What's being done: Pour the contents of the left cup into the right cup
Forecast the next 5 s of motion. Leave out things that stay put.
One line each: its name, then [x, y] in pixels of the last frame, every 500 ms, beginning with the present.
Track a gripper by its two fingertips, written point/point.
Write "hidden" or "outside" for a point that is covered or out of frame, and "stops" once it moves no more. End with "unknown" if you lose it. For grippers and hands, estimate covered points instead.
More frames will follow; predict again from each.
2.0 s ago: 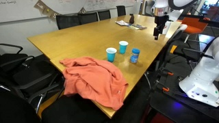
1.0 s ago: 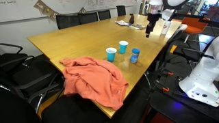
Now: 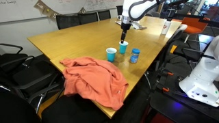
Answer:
teal plastic cup: [111, 55] [111, 55] [111, 55] [111, 55] [111, 54] [111, 54] [116, 44] [120, 34] [125, 33] [129, 32] [133, 31]
gripper: [123, 39]/[122, 43] [119, 44]/[117, 48] [116, 45]/[113, 49] [115, 47]/[112, 50] [114, 50]/[113, 51] [113, 50]/[113, 51] [112, 42]/[112, 42] [122, 30]/[121, 30] [131, 26]/[130, 26] [135, 26]/[134, 27] [135, 28]/[135, 28]

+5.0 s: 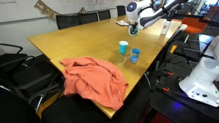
teal plastic cup: [133, 31] [132, 34] [131, 35] [129, 35] [129, 35] [128, 35] [128, 34] stops
gripper: [135, 28]/[135, 28] [134, 32]/[133, 32] [134, 32]/[133, 32] [131, 30]/[131, 31] [130, 31]/[130, 31] [130, 31]/[129, 32] [128, 31]/[128, 31] [128, 31]/[128, 31] stops

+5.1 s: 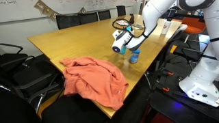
teal plastic cup: [128, 33] [128, 32] [128, 32] [128, 32] [128, 32] [128, 30] [126, 29] [123, 29] [121, 29] [116, 32] [110, 37]
gripper: [126, 30]/[126, 30] [126, 30]/[126, 30] [127, 30]/[127, 31] [127, 31]/[127, 31] [126, 30]/[126, 30] [126, 29]/[126, 30] [128, 25]/[128, 25] [128, 23]/[128, 23] [124, 23]/[124, 24] [117, 27]/[116, 27] [112, 33]/[111, 33]

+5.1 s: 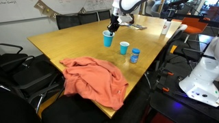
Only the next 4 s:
teal plastic cup: [108, 38] [109, 43] [110, 48] [108, 49] [108, 50] [107, 51] stops
gripper: [111, 36]/[111, 36] [113, 42]/[112, 42] [113, 45]/[113, 45] [111, 47]/[111, 47] [108, 48]/[108, 48] [108, 49]/[107, 49] [110, 46]/[106, 48] [113, 32]/[107, 35] [124, 21]/[118, 23]

